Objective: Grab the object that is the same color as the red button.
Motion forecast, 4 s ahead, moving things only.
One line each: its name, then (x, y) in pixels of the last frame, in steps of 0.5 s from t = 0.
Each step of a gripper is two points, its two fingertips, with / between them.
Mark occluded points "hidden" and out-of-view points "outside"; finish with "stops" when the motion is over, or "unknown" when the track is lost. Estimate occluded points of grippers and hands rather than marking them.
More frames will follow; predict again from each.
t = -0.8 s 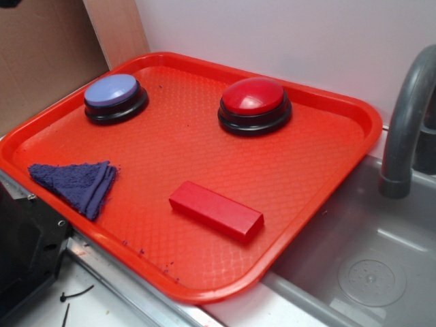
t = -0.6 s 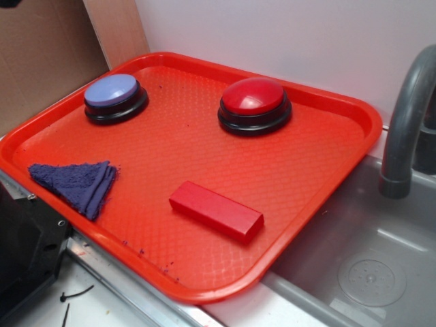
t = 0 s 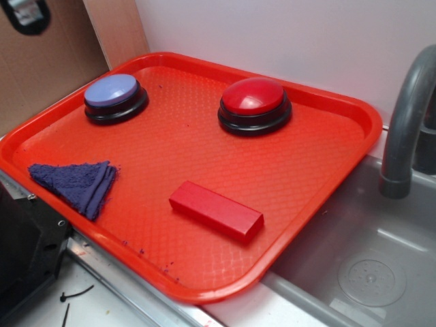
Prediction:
red rectangular block: (216, 211) (216, 211) (216, 211) (216, 211) (216, 211) (220, 210) (202, 181) (146, 111) (72, 22)
robot's right gripper: (39, 2)/(56, 27) (153, 33)/(136, 75) (189, 93)/(136, 133) (224, 155)/(168, 188) (228, 197)/(181, 232) (234, 201)/(201, 230) (213, 192)/(185, 218) (149, 111)/(140, 132) (73, 34)/(88, 45)

